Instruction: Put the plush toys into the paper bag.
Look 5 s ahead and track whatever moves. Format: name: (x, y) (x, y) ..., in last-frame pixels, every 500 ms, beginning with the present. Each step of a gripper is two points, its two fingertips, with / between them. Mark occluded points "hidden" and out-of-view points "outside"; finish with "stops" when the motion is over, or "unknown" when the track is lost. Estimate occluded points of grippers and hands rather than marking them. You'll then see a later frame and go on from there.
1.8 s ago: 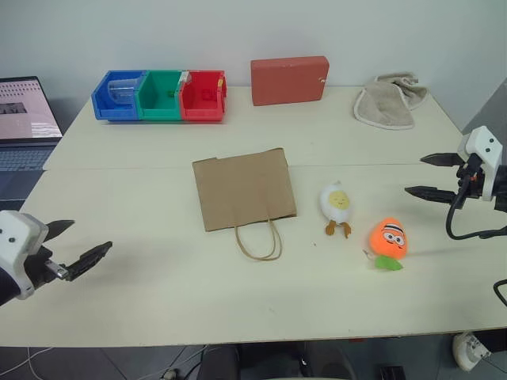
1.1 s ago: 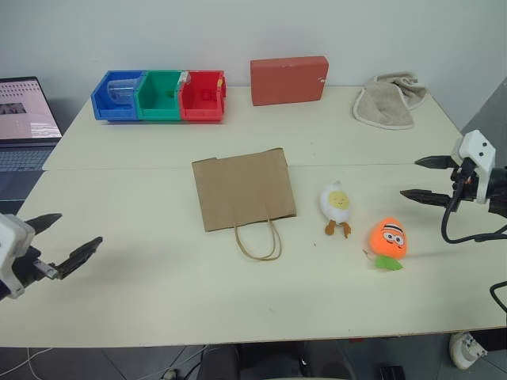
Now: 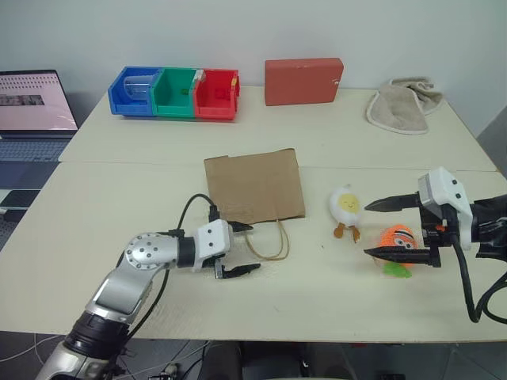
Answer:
brown paper bag: (255, 189) (255, 189) (259, 187) (265, 182) (265, 180) (259, 176) (258, 176) (258, 176) (258, 178) stops
left gripper: (253, 227)/(261, 265) (263, 242)/(264, 247) (270, 215)/(272, 220) (278, 181)/(279, 185) (270, 139)/(270, 143) (254, 100)/(255, 104) (259, 135)/(260, 138) (263, 150)/(264, 153) (264, 158)/(264, 161) (261, 166)/(262, 169) (260, 168)/(261, 171)
right gripper: (364, 208)/(364, 251) (354, 221)/(354, 264) (318, 222)/(316, 243) (276, 210)/(275, 212) (266, 202)/(265, 205) (267, 206)/(266, 209) (268, 191)/(267, 194) (274, 189)/(273, 192) (295, 194)/(292, 202) (339, 203)/(331, 223) (348, 204)/(344, 215)

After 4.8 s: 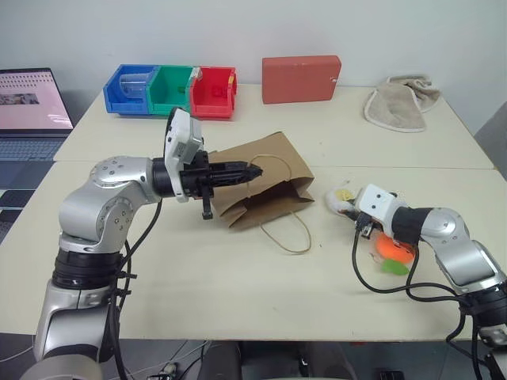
white egg plush toy: (344, 205) (339, 211) (270, 199) (257, 196) (258, 197) (259, 200) (260, 201) (259, 202) (259, 199) (256, 196) (256, 200)
orange carrot plush toy: (394, 247) (395, 247) (396, 247) (396, 247) (398, 248) (398, 248) (396, 243) (385, 235) (303, 211) (276, 186) (280, 177)
left gripper: (261, 169)/(262, 173) (257, 166)/(258, 169) (259, 156)/(260, 159) (259, 152)/(260, 155) (260, 150)/(261, 153) (262, 154)/(263, 157) (263, 160)/(264, 163) (263, 161)/(264, 165) (261, 143)/(261, 146) (261, 144)/(262, 147) (257, 138)/(258, 141)
right gripper: (346, 201)/(341, 211) (352, 209)/(349, 219) (281, 196)/(277, 206) (261, 190)/(252, 206) (276, 187)/(270, 223) (360, 196)/(352, 237) (393, 220)/(389, 249) (385, 226)/(383, 237) (312, 202)/(310, 211) (276, 181)/(273, 190) (279, 167)/(261, 191)

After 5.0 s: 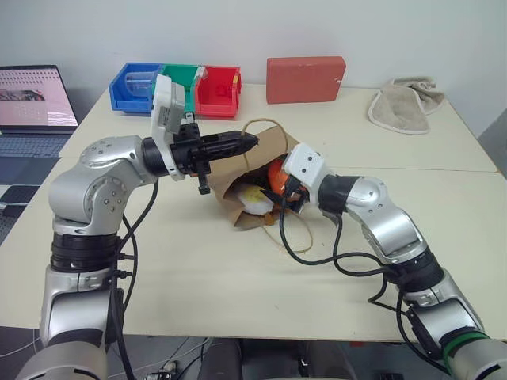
brown paper bag: (255, 177) (258, 177) (257, 177) (260, 177) (273, 175) (292, 180) stops
white egg plush toy: (256, 200) (257, 198) (256, 197) (259, 197) (272, 194) (282, 193) (273, 191) stops
orange carrot plush toy: (280, 177) (267, 176) (257, 177) (260, 178) (276, 178) (300, 185) (281, 179) stops
left gripper: (257, 138)/(258, 141) (258, 133)/(259, 137) (258, 133)/(259, 137) (258, 131)/(259, 134) (264, 118)/(265, 121) (278, 104)/(281, 110) (259, 109)/(268, 130) (221, 157)/(235, 184) (236, 161)/(253, 188) (243, 169)/(262, 199) (258, 171)/(282, 196)
right gripper: (279, 167)/(261, 191) (296, 176)/(288, 221) (311, 214)/(295, 242) (301, 215)/(296, 221) (322, 201)/(321, 204) (351, 168)/(347, 173) (365, 145)/(349, 160) (394, 144)/(379, 180) (354, 167)/(349, 209) (355, 174)/(349, 215) (343, 177)/(337, 222)

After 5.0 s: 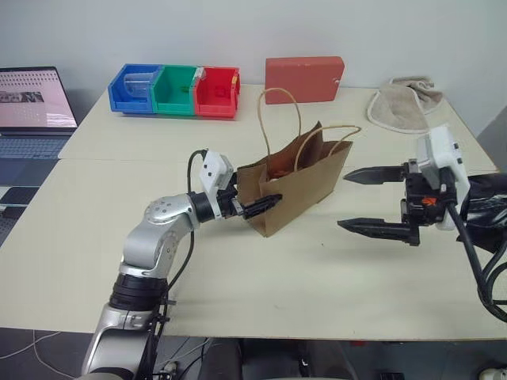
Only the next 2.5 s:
brown paper bag: (292, 179) (296, 182) (304, 191) (338, 208) stops
left gripper: (258, 171)/(282, 196) (267, 182)/(273, 185) (271, 181)/(275, 184) (302, 193)/(306, 197) (269, 186)/(276, 209) (227, 187)/(235, 213)
right gripper: (343, 177)/(337, 222) (339, 177)/(333, 222) (368, 183)/(358, 229) (410, 209)/(392, 256) (421, 199)/(401, 244) (435, 181)/(414, 223)

